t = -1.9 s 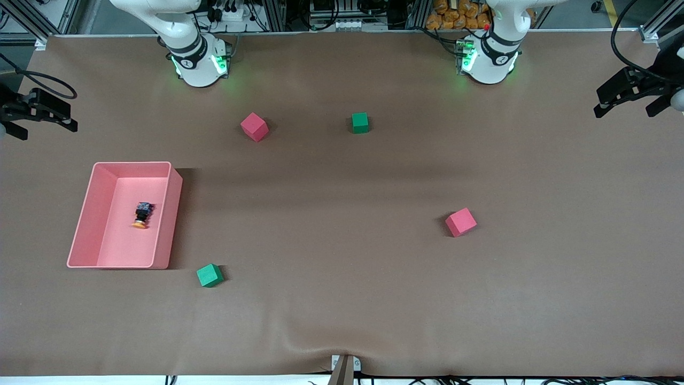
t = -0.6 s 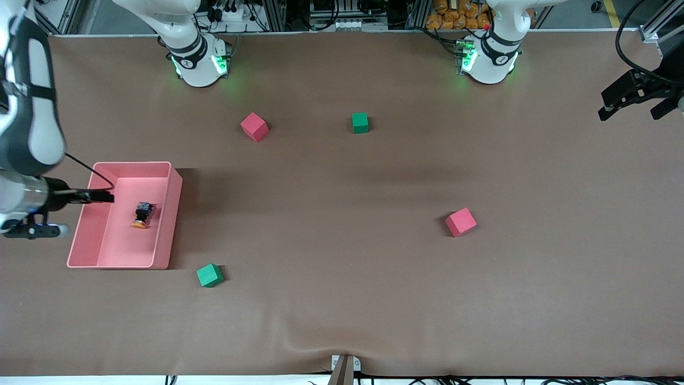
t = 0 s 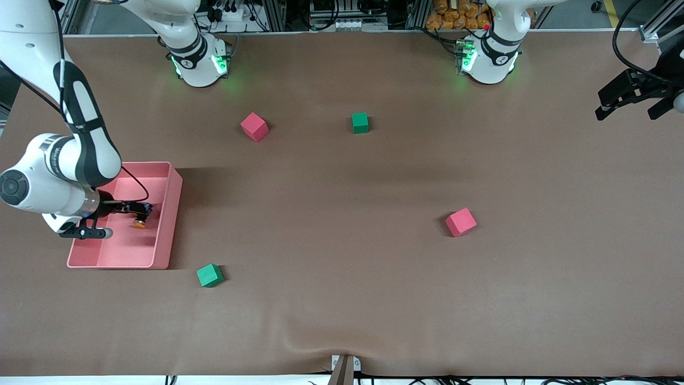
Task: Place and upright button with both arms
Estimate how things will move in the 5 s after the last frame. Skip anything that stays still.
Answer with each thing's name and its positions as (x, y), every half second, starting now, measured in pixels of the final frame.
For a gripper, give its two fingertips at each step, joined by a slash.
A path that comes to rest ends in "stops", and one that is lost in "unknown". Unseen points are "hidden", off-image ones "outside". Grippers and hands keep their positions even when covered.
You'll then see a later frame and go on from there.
black push button with orange cap: (142, 215) (141, 215) (140, 215) (129, 215) (129, 214) (208, 212) (308, 209) (349, 204) stops
robot's left gripper: (600, 117)/(649, 115) (601, 117)/(651, 115) (603, 116)/(652, 114) (602, 112)/(651, 110) (600, 108)/(648, 106) (595, 108)/(643, 107) (590, 111)/(638, 110) (589, 111)/(636, 110) (587, 114)/(634, 113) (583, 117)/(630, 116) (582, 118)/(629, 118)
robot's right gripper: (115, 210)/(142, 210) (124, 215)/(150, 216) (136, 217)/(147, 217) (130, 216)/(141, 217) (115, 213)/(127, 214) (224, 220)/(236, 223) (328, 213)/(339, 215) (345, 203)/(356, 203) (342, 203)/(359, 203) (305, 218)/(336, 222) (177, 217)/(211, 226)

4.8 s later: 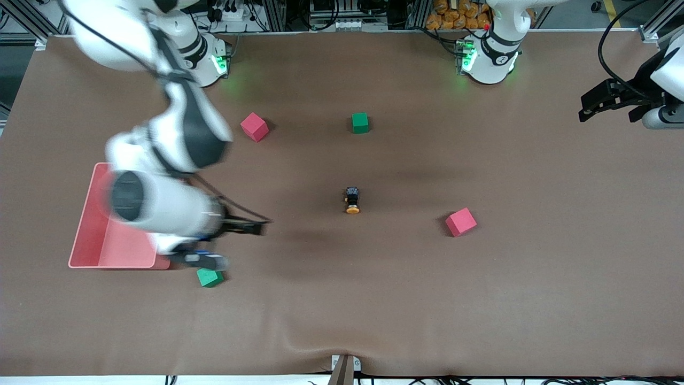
robot's left gripper: (582, 118)/(629, 118) (578, 123)/(624, 123) (524, 144)/(567, 148) (458, 169)/(495, 172) (390, 186)/(423, 184) (361, 204)/(391, 201) (344, 201)/(372, 198) (345, 199)/(372, 196) (343, 196)/(367, 194) (344, 194)/(362, 193) (347, 194)/(358, 193)
robot's right gripper: (227, 223)/(260, 230) (104, 196)/(137, 208) (42, 147)/(81, 159) (52, 127)/(92, 137) (50, 128)/(91, 135) (38, 127)/(80, 133) stops

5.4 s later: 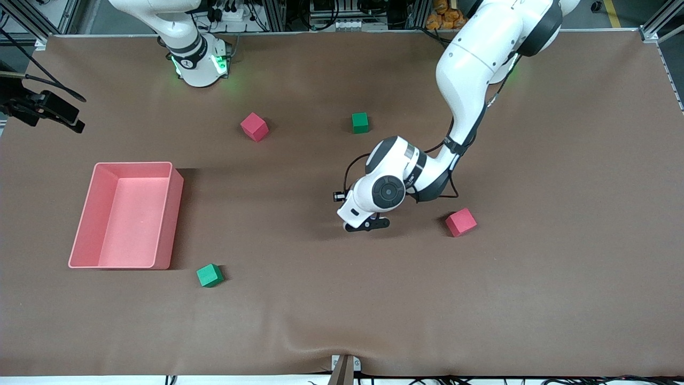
robot's left gripper: (343, 197)/(355, 195) (328, 188)/(340, 185) (328, 195)/(340, 190) (314, 199)/(326, 194) (318, 211)/(330, 208) (307, 211)/(319, 209) (310, 212)/(322, 211) (314, 213)/(326, 212) (306, 207)/(329, 206) (292, 178)/(315, 167) (316, 166)/(341, 146)

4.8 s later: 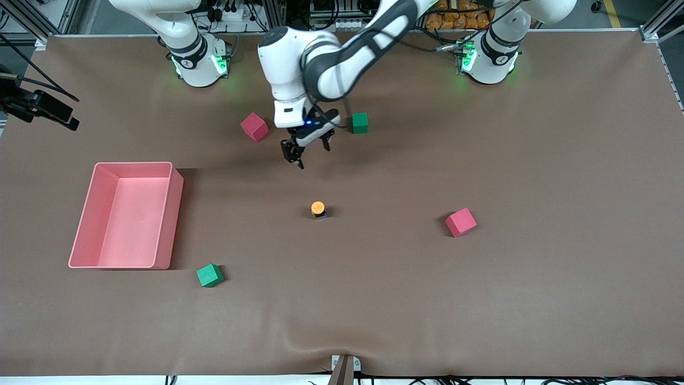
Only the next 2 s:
robot's left gripper: (302, 167)/(326, 150) (371, 163)/(402, 141) (483, 145)/(525, 129) (553, 127)/(598, 120) (568, 118)/(614, 113)

